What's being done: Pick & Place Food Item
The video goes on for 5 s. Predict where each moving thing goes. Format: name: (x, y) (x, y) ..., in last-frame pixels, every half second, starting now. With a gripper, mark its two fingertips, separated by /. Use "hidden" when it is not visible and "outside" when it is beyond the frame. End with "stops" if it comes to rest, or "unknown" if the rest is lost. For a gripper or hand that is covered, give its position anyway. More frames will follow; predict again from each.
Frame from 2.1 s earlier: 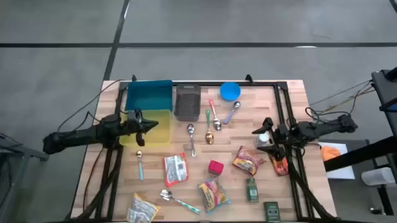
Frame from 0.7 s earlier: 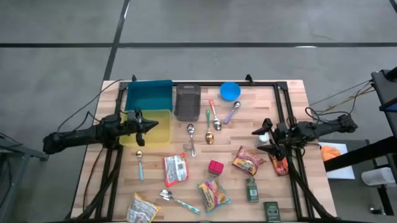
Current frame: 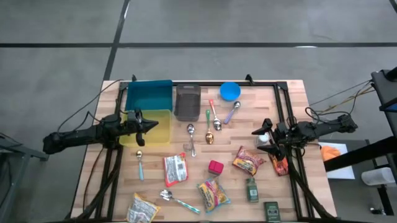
robot's left gripper: (159, 123)/(159, 123) (159, 123)/(159, 123) (155, 124)/(155, 124) (155, 135)/(155, 135) (156, 160)/(156, 160) (152, 181)/(152, 181) (147, 182)/(147, 182) (141, 191)/(141, 191) (144, 188)/(144, 188) (137, 197)/(144, 196) (128, 200)/(142, 197)

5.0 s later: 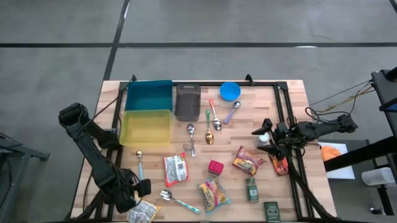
yellow snack packet: (143, 210) (143, 210) (143, 210) (142, 210) (142, 210) (142, 209) (143, 208) (144, 201) (146, 189) (149, 172) (152, 156)
robot's left gripper: (128, 200)/(142, 197) (129, 199)/(143, 196) (131, 198)/(142, 195) (134, 198)/(140, 196) (136, 197)/(137, 197) (138, 197)/(138, 197) (142, 192)/(142, 192) (146, 185)/(146, 185) (153, 174)/(153, 174) (157, 164)/(157, 164) (153, 146)/(153, 146)

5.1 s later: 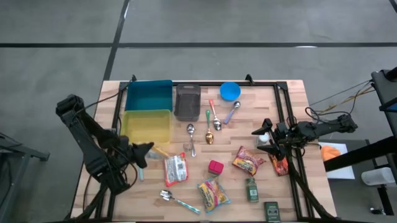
yellow snack packet: (153, 152) (152, 136) (151, 127) (150, 123) (148, 119) (151, 121) (151, 123) (152, 126) (153, 130) stops
robot's left gripper: (153, 142)/(153, 142) (153, 123)/(153, 123) (152, 118)/(152, 118) (147, 113)/(147, 113) (145, 110)/(145, 110) (149, 112)/(149, 112) (149, 114)/(152, 114) (147, 113)/(155, 114) (150, 110)/(159, 112) (156, 109)/(165, 113) (159, 117)/(168, 120)

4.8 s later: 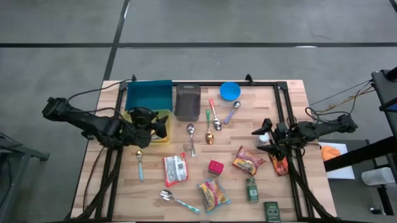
robot's left gripper: (159, 112)/(168, 116) (160, 124)/(168, 124) (157, 144)/(167, 142) (156, 162)/(167, 156) (158, 163)/(168, 155) (159, 161)/(168, 154) (162, 164)/(171, 157) (163, 163)/(171, 157) (166, 161)/(168, 159) (167, 160)/(168, 159) (169, 158)/(170, 157)

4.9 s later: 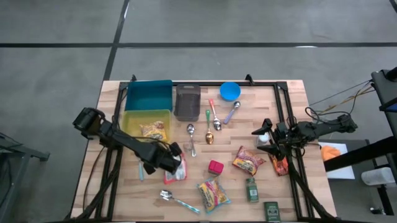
red and white snack packet: (175, 168) (176, 163) (177, 159) (179, 155) (181, 152) (176, 144) (169, 135) (157, 125) (146, 118) (140, 115) (138, 117)
robot's left gripper: (168, 159)/(169, 158) (170, 154)/(172, 153) (174, 148)/(175, 147) (180, 146)/(181, 145) (181, 144)/(182, 144) (177, 138)/(178, 138) (168, 128)/(169, 128) (154, 116)/(155, 116) (142, 110)/(143, 110) (136, 107)/(138, 107) (135, 111)/(136, 111)

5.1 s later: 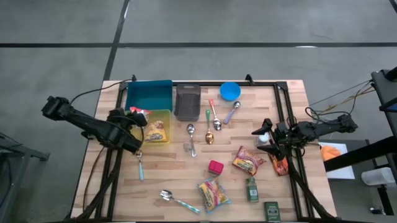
robot's left gripper: (135, 111)/(136, 111) (135, 112)/(138, 111) (136, 112)/(144, 111) (140, 110)/(149, 110) (143, 112)/(151, 112) (153, 117)/(161, 118) (174, 133)/(180, 142) (186, 160)/(185, 172) (194, 176)/(190, 187) (199, 179)/(194, 189) (201, 182)/(197, 192)

